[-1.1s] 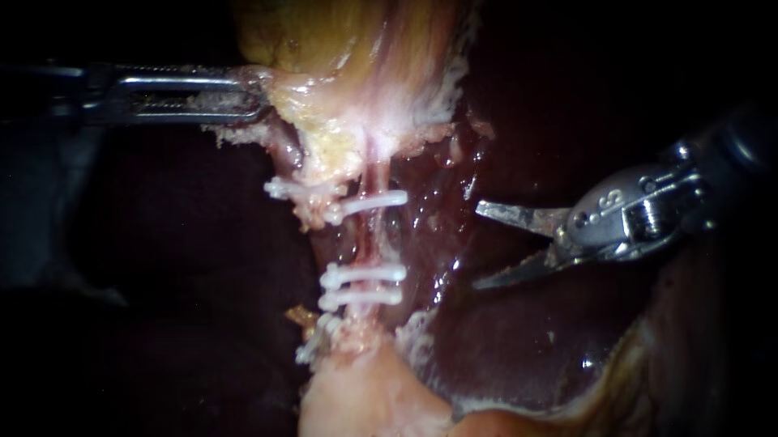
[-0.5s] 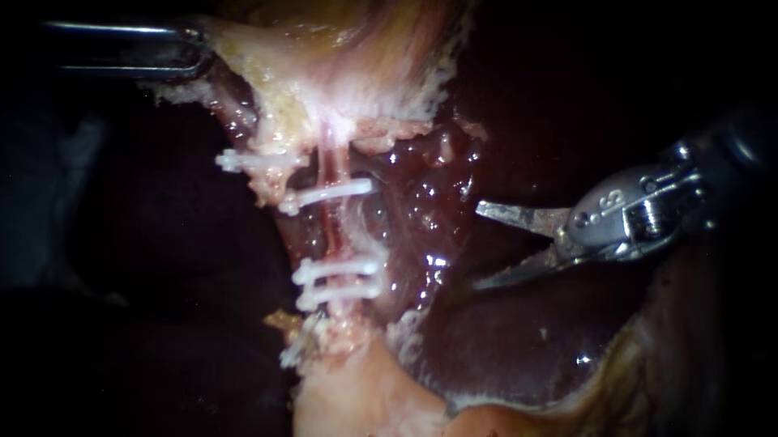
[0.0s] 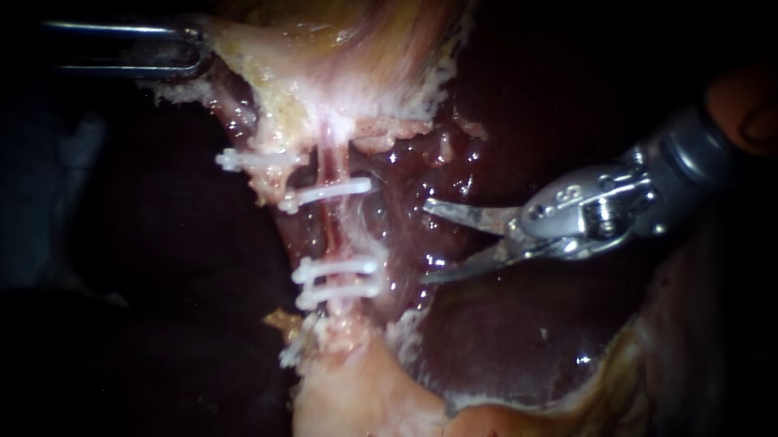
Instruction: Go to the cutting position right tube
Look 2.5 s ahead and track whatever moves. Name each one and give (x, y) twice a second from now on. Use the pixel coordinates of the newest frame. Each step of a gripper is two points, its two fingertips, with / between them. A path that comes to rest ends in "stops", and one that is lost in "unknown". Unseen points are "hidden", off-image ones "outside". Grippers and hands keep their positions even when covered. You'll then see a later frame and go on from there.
right gripper: (427, 205)/(421, 280) (385, 208)/(360, 272) (344, 210)/(300, 263) (314, 218)/(275, 274) (284, 218)/(247, 269) (239, 228)/(238, 296)

